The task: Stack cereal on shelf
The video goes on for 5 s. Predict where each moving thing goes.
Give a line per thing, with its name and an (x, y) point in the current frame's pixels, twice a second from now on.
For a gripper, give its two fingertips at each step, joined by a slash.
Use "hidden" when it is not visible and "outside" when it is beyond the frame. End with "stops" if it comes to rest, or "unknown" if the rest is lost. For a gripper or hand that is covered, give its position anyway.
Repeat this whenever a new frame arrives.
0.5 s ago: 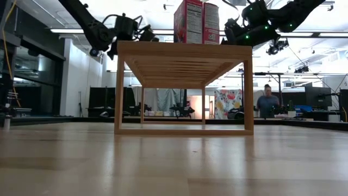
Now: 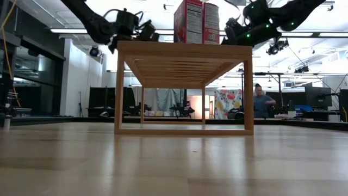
robot's left gripper: (174, 57)/(174, 57) (161, 49)/(161, 49) (170, 33)/(170, 33) (171, 30)/(171, 30) (182, 36)/(182, 36) (181, 43)/(181, 43) (176, 48)/(176, 48) (136, 26)/(136, 26) (112, 43)/(112, 43) (101, 44)/(101, 44) (101, 44)/(101, 44)
robot's right gripper: (209, 54)/(209, 54) (224, 53)/(224, 53) (225, 47)/(225, 47) (225, 45)/(225, 45) (226, 43)/(226, 43) (227, 40)/(227, 40) (228, 40)/(228, 40) (241, 27)/(241, 27) (242, 26)/(242, 26) (252, 33)/(252, 33) (267, 45)/(267, 45)

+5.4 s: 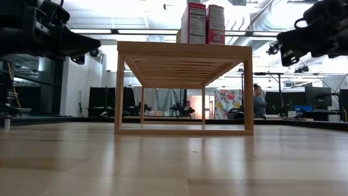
robot's left gripper: (101, 44)/(101, 44) (96, 51)/(96, 51) (91, 58)/(91, 58) (91, 55)/(91, 55) stops
robot's right gripper: (278, 37)/(278, 37) (280, 49)/(280, 49) (283, 42)/(283, 42) (284, 39)/(284, 39) stops

